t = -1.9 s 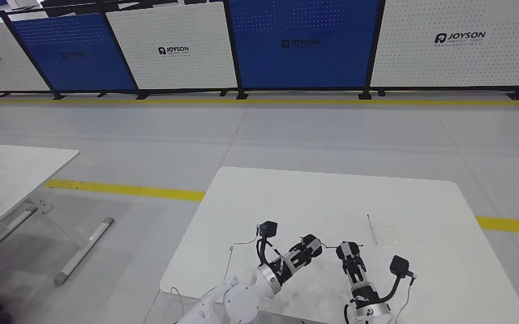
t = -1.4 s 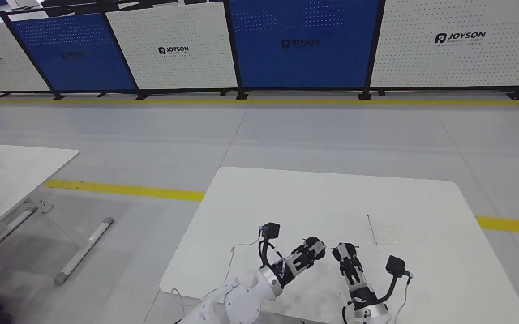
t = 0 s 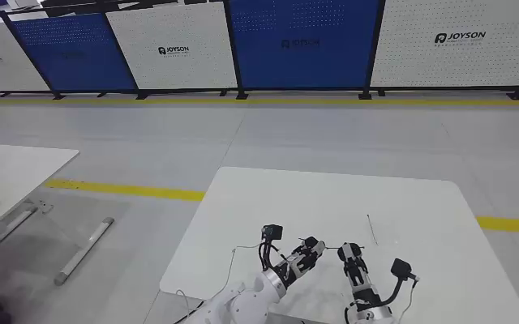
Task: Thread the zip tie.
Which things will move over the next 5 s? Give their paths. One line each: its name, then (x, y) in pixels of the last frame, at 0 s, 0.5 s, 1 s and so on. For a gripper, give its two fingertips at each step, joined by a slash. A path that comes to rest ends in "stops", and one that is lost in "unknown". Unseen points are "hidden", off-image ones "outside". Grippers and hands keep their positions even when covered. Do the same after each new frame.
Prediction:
black zip tie: (314, 244) (314, 243) (315, 244) (316, 245) (316, 245) (316, 245) (316, 243) (316, 243) (319, 243) (323, 240) (324, 241)
robot's left gripper: (321, 241)/(326, 241) (324, 242)/(325, 242) (328, 244)/(328, 244) (329, 246)/(329, 246) (332, 248)/(332, 248) (334, 248)/(334, 248) (328, 243)/(328, 243) (327, 241)/(327, 241) (332, 246)/(332, 246) (333, 246)/(333, 247) (323, 241)/(334, 242)

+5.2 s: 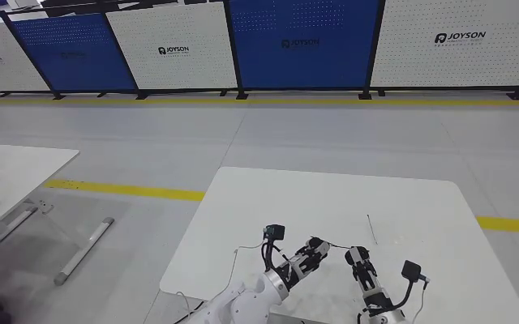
black zip tie: (324, 241) (322, 243) (320, 245) (319, 244) (310, 235) (311, 233) (314, 236) (317, 240) (321, 244) (324, 247) (325, 248)
black zip tie: (348, 248) (347, 248) (346, 248) (346, 247) (336, 235) (337, 232) (340, 236) (344, 241) (348, 245) (351, 249) (352, 251)
robot's left gripper: (326, 241)/(331, 242) (326, 242)/(331, 242) (328, 242)/(329, 242) (329, 242)/(329, 242) (316, 228)/(316, 228) (320, 230)/(320, 230) (322, 231)/(322, 231) (325, 233)/(325, 233) (329, 241)/(329, 240) (332, 244)/(333, 244) (334, 245)/(334, 245)
robot's right gripper: (351, 246)/(351, 246) (349, 247)/(349, 247) (348, 247)/(348, 247) (343, 247)/(351, 251) (345, 255)/(361, 259) (335, 258)/(366, 257) (328, 261)/(367, 256) (333, 257)/(369, 255) (330, 253)/(357, 250) (333, 252)/(348, 250) (334, 251)/(343, 249)

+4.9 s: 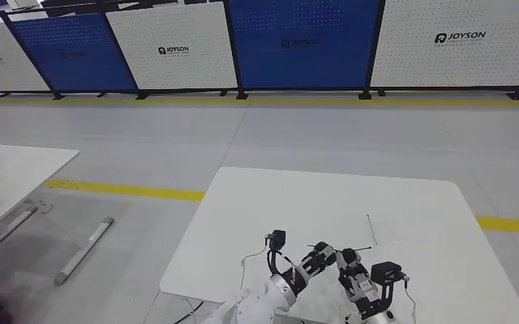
black zip tie: (324, 248) (325, 249) (326, 250) (328, 251) (328, 253) (327, 253) (326, 253) (325, 253) (317, 245) (305, 236) (294, 229)
black zip tie: (353, 250) (349, 253) (348, 252) (347, 255) (346, 256) (342, 257) (337, 257) (334, 255) (326, 247) (314, 237) (301, 228)
robot's left gripper: (333, 245)/(334, 245) (334, 247)/(335, 247) (335, 246)/(336, 246) (339, 249)/(339, 249) (340, 251)/(341, 251) (339, 248)/(339, 248) (338, 248)/(339, 248) (339, 251)/(339, 251) (328, 240)/(328, 240) (310, 230)/(310, 229) (305, 225)/(305, 225)
robot's right gripper: (334, 251)/(344, 249) (337, 250)/(338, 250) (335, 251)/(336, 251) (333, 251)/(333, 251) (332, 252)/(332, 252) (329, 253)/(330, 253) (327, 254)/(327, 254) (327, 254)/(327, 254) (323, 260)/(352, 252) (358, 262)/(388, 259) (370, 256)/(396, 256)

